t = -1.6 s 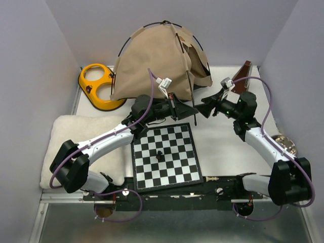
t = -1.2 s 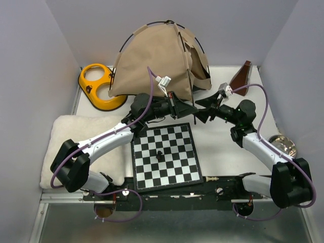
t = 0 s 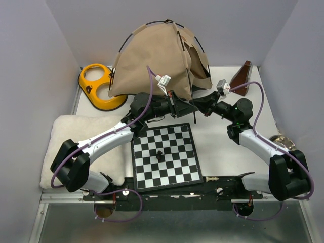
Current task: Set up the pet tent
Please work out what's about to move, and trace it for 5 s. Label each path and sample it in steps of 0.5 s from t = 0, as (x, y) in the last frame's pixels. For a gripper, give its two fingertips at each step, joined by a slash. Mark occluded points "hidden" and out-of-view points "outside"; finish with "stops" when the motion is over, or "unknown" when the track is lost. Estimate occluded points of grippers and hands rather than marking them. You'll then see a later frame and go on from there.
tan fabric pet tent: (160, 61) (160, 57) (160, 55) (160, 55) (160, 55) (160, 56) (160, 58) (159, 58) (159, 58) (159, 59) (158, 60)
robot's left gripper: (198, 108)/(198, 108) (192, 92)/(192, 92) (195, 85)/(195, 85) (195, 82)/(195, 82) (195, 83)/(195, 83) (194, 87)/(194, 87) (195, 91)/(195, 91) (194, 89)/(194, 89) (194, 88)/(194, 88) (194, 88)/(194, 88) (195, 91)/(195, 91)
robot's right gripper: (190, 100)/(190, 100) (191, 100)/(191, 100) (190, 104)/(190, 104) (190, 105)/(190, 105) (190, 106)/(190, 106) (189, 108)/(189, 108) (189, 110)/(189, 110) stops

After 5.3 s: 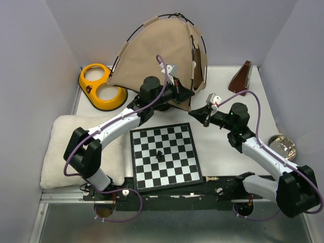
tan fabric pet tent: (158, 61) (157, 62) (157, 63) (157, 64) (156, 66) (156, 69) (155, 71) (154, 71) (153, 74) (160, 73) (180, 58)
robot's left gripper: (194, 92)/(194, 92) (194, 94)/(194, 94) (193, 96)/(193, 96) (192, 98)/(192, 98) (192, 102)/(192, 102) (188, 111)/(188, 111) (189, 108)/(189, 108) (182, 109)/(182, 109) (176, 116)/(176, 116) (167, 116)/(167, 116) (140, 82)/(151, 89)
robot's right gripper: (188, 112)/(188, 112) (188, 113)/(188, 113) (188, 113)/(188, 113) (187, 114)/(187, 114) (188, 115)/(188, 115) (188, 109)/(191, 104) (189, 118)/(192, 112) (208, 73)/(217, 63) (195, 64)/(202, 57) (202, 64)/(202, 64) (222, 54)/(222, 54)

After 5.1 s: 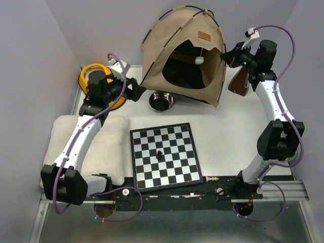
tan fabric pet tent: (183, 56) (179, 61) (179, 63) (184, 67) (182, 68) (182, 69) (189, 74) (192, 78) stops
steel pet bowl: (161, 101) (161, 101) (161, 101) (161, 101) (159, 104) (155, 107) (147, 109) hidden (95, 72) hidden hidden
robot's left gripper: (135, 81)/(146, 88) (148, 109)/(150, 122) (160, 111)/(159, 119) (162, 107)/(161, 113) (159, 116)/(159, 116) (150, 125)/(150, 125) (152, 135)/(152, 135) (122, 93)/(122, 93) (98, 70)/(98, 70) (99, 77)/(100, 78) (96, 70)/(104, 79)
robot's right gripper: (222, 55)/(222, 55) (216, 60)/(216, 60) (214, 59)/(214, 59) (219, 64)/(219, 64) (219, 71)/(219, 71) (216, 73)/(216, 73) (224, 69)/(224, 69) (207, 85)/(223, 79) (206, 92)/(221, 82) (217, 103)/(232, 93) (238, 111)/(255, 103)

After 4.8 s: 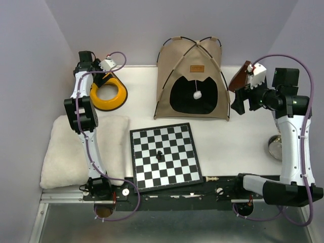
steel pet bowl: (282, 147) (282, 147) (282, 147) (282, 147) (282, 147) hidden hidden hidden (186, 136) (170, 124) (143, 102)
robot's left gripper: (96, 73)/(103, 83) (87, 52)/(95, 58) (97, 72)/(103, 74) (96, 71)/(108, 75) (96, 52)/(111, 60) (117, 70)/(130, 81) (115, 74)/(130, 83) (125, 80)/(137, 88) (150, 122)/(158, 128) (157, 127)/(164, 132) (154, 123)/(154, 123)
robot's right gripper: (232, 106)/(248, 97) (246, 123)/(263, 117) (245, 123)/(261, 119) (245, 123)/(261, 119) (259, 143)/(277, 141) (261, 156)/(277, 152) (269, 149)/(269, 149) (219, 137)/(219, 137) (190, 145)/(190, 145) (183, 142)/(183, 142) (181, 145)/(174, 129)

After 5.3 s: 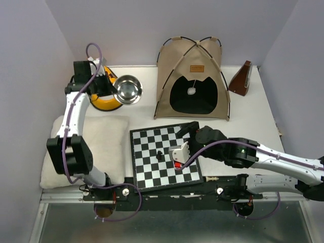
steel pet bowl: (127, 90) (107, 88) (107, 90) stops
white fluffy cushion: (84, 151) (84, 151) (84, 151) (99, 149) (118, 147) (136, 145) (148, 145) (161, 144) (168, 141) (180, 131) (183, 117)
robot's left gripper: (118, 91)/(118, 91) (97, 88)/(98, 88) (78, 91)/(92, 96) (110, 136)/(114, 147) (118, 126)/(118, 126) (155, 131)/(155, 131) (166, 122)/(168, 123) (129, 132)/(141, 129) (141, 142)/(141, 142) (181, 119)/(181, 119) (174, 111)/(174, 111)
robot's right gripper: (184, 143)/(181, 125) (191, 139)/(191, 120) (192, 137)/(194, 117) (191, 138)/(197, 119) (194, 132)/(204, 118) (179, 130)/(188, 125) (175, 135)/(175, 135) (189, 140)/(189, 140) (191, 140)/(191, 140) (207, 135)/(207, 135) (196, 119)/(196, 119)

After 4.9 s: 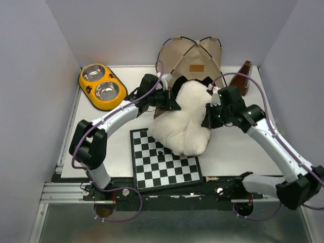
white fluffy cushion: (182, 119) (184, 112) (178, 110) (185, 110) (191, 109) (192, 110) (193, 110) (194, 109) (199, 99) (198, 94) (196, 93)
robot's left gripper: (182, 109)/(182, 109) (176, 107)/(176, 107) (184, 97)/(184, 97) (188, 102)/(188, 102) (184, 86)/(184, 86) (174, 79)/(182, 81) (158, 108)/(169, 113) (170, 121)/(171, 122) (182, 107)/(182, 107) (181, 99)/(182, 100) (175, 94)/(186, 104)
robot's right gripper: (203, 125)/(203, 125) (192, 109)/(192, 109) (191, 113)/(191, 113) (183, 111)/(188, 108) (193, 104)/(202, 97) (206, 136)/(213, 124) (216, 139)/(228, 132) (214, 133)/(214, 133) (213, 100)/(213, 100) (210, 91)/(210, 91) (202, 92)/(214, 84)

